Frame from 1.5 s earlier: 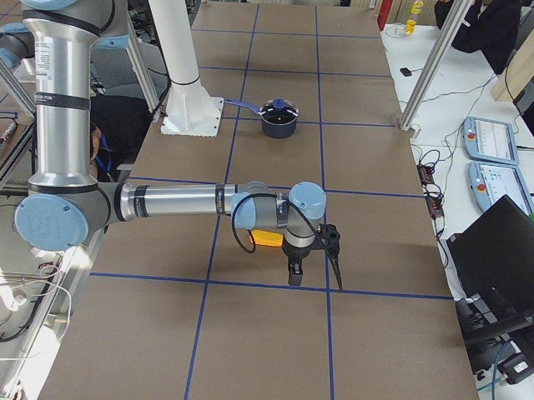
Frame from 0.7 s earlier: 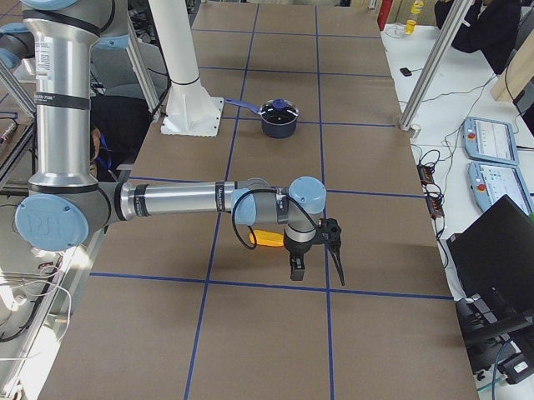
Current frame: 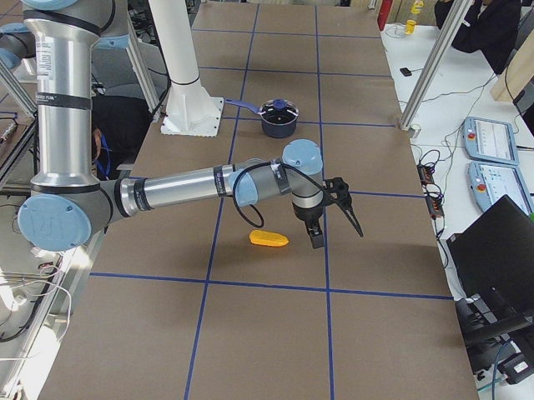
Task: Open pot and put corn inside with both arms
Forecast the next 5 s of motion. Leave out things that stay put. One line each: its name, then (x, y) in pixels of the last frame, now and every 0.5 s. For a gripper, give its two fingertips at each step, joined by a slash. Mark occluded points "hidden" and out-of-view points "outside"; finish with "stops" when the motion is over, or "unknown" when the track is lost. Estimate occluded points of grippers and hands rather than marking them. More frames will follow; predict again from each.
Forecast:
right gripper: (319, 248)/(318, 240) (320, 239)/(319, 232) (321, 231)/(320, 224) stops
left gripper: outside outside (302, 39)/(303, 35) (294, 63)/(295, 59) (285, 92)/(286, 87) (281, 99)/(282, 94) (277, 105)/(278, 100) stops

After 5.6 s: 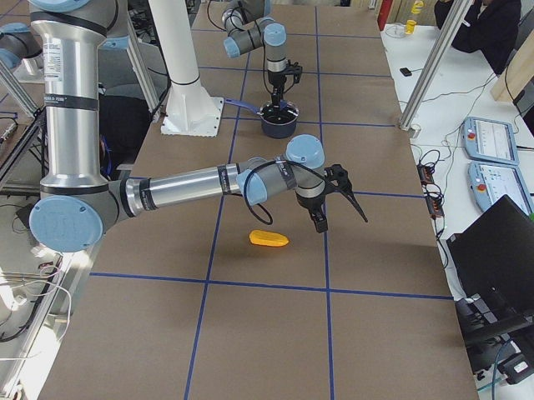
glass lid with blue knob: (279, 110) (287, 86) (294, 62) (292, 56) (290, 54) stops
right gripper: (323, 232)/(321, 225) (323, 231)/(321, 225) (323, 231)/(321, 224) (322, 231)/(321, 225) (322, 232)/(321, 225) (321, 232)/(320, 226) (321, 233)/(320, 226) (320, 232)/(319, 226) (310, 228)/(309, 220) (300, 223)/(300, 215) (291, 219)/(290, 211)
left gripper: (277, 108)/(278, 102) (284, 83)/(285, 78) (292, 58)/(293, 54) (291, 52)/(292, 48) (288, 49)/(289, 45) (286, 47)/(286, 43) (285, 46)/(287, 42) (285, 46)/(289, 42) outside outside outside

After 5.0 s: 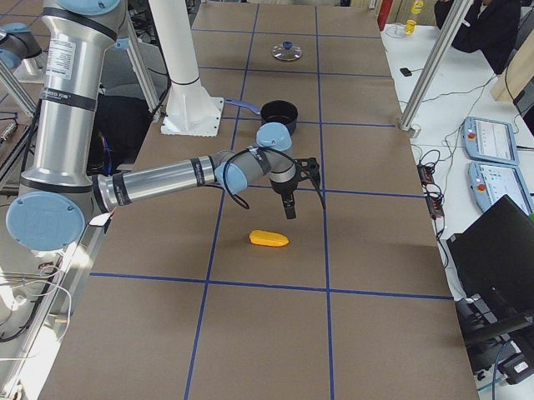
yellow corn cob: (269, 238) (269, 238) (269, 238) (268, 238) (276, 219) (291, 182) (292, 158) (286, 142) (280, 125) (278, 120) (278, 120)
right gripper: (291, 218)/(290, 210) (282, 233)/(281, 224) (274, 245)/(274, 236) (273, 244)/(273, 236) (280, 225)/(280, 217) (295, 188)/(295, 180) (297, 162)/(297, 155) (291, 143)/(291, 137) (285, 124)/(285, 118) (300, 143)/(301, 137) (324, 180)/(326, 174)

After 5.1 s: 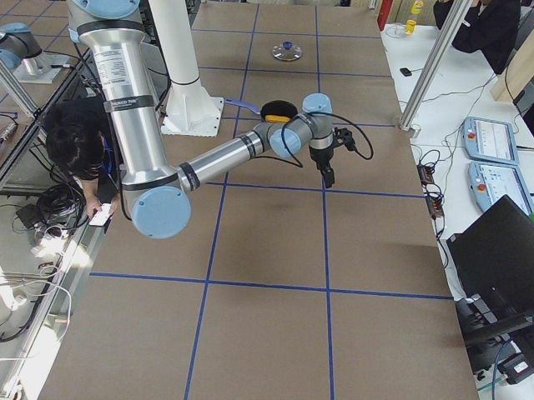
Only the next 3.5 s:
right gripper: (329, 188)/(331, 182) (310, 250)/(310, 242) (291, 306)/(290, 297) (278, 324)/(278, 314) (288, 315)/(288, 305) (293, 307)/(292, 298) (301, 297)/(300, 288) (310, 287)/(308, 278)

